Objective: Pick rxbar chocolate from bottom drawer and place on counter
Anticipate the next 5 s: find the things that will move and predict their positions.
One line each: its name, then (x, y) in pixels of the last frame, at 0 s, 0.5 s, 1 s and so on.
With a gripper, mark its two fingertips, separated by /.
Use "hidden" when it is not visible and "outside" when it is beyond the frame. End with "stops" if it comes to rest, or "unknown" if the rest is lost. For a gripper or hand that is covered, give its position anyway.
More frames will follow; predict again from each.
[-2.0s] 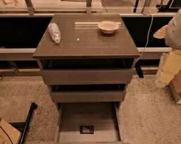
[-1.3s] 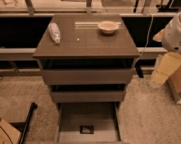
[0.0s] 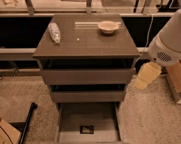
robot gripper: (135, 90)/(156, 52) (120, 96)/(150, 63) (114, 97)/(145, 69) (111, 96)/(143, 73) (107, 91)/(139, 76) (103, 89)/(134, 80) (101, 89)/(132, 82) (99, 91)/(130, 87) (94, 95)/(124, 92) (95, 97)/(124, 97) (95, 98)/(124, 99)

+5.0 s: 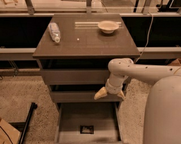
robot gripper: (95, 98)/(124, 99) (93, 101)/(120, 103) (91, 103)/(118, 106) (89, 104)/(115, 108) (87, 105)/(114, 109) (85, 109)/(111, 113) (85, 112)/(109, 118) (84, 114)/(107, 120) (83, 115)/(106, 122) (81, 117)/(104, 124) (79, 117)/(102, 125)

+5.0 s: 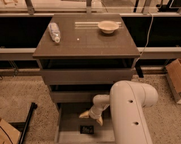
black rxbar chocolate bar: (87, 130) (87, 130) (87, 130) (87, 130) (87, 130) (87, 130) (87, 130) (87, 130) (86, 129) (80, 128) (80, 128)
robot gripper: (79, 117)/(102, 125) (78, 117)/(99, 126) (77, 118)/(98, 127) (76, 120)/(97, 129) (75, 121)/(95, 130) (75, 123)/(95, 132) (74, 125)/(94, 134) (77, 128)/(94, 135) (81, 130)/(91, 135) (82, 131)/(83, 132) (82, 132)/(84, 133)

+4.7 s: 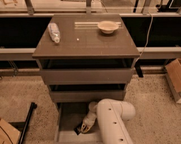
robot gripper: (82, 132)/(83, 133) (82, 132)/(84, 133) (81, 131)/(83, 132) (80, 129)/(81, 130) (77, 128)/(79, 129) (76, 127)/(80, 129) (73, 124)/(85, 131) (72, 118)/(90, 133) (73, 117)/(89, 133) (71, 116)/(87, 133) (69, 118)/(85, 134)

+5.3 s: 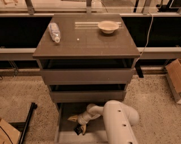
black rxbar chocolate bar: (80, 128) (76, 123) (75, 121) stops
robot gripper: (68, 120)/(83, 134) (72, 125)/(77, 130) (75, 128)/(77, 129) (76, 128)/(77, 129) (76, 128)/(77, 129) (74, 124)/(78, 130) (71, 118)/(79, 131) (71, 118)/(82, 133) (71, 118)/(83, 135) (69, 117)/(84, 132) (65, 115)/(82, 130)

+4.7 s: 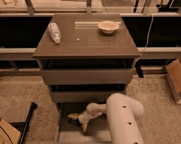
robot gripper: (68, 116)/(84, 132) (64, 114)/(81, 129) (59, 113)/(77, 126) (59, 111)/(76, 124) (59, 109)/(77, 121) (63, 107)/(79, 120) (66, 106)/(81, 120) (67, 108)/(82, 122) (68, 110)/(82, 123) (69, 113)/(81, 124) (70, 116)/(78, 123)

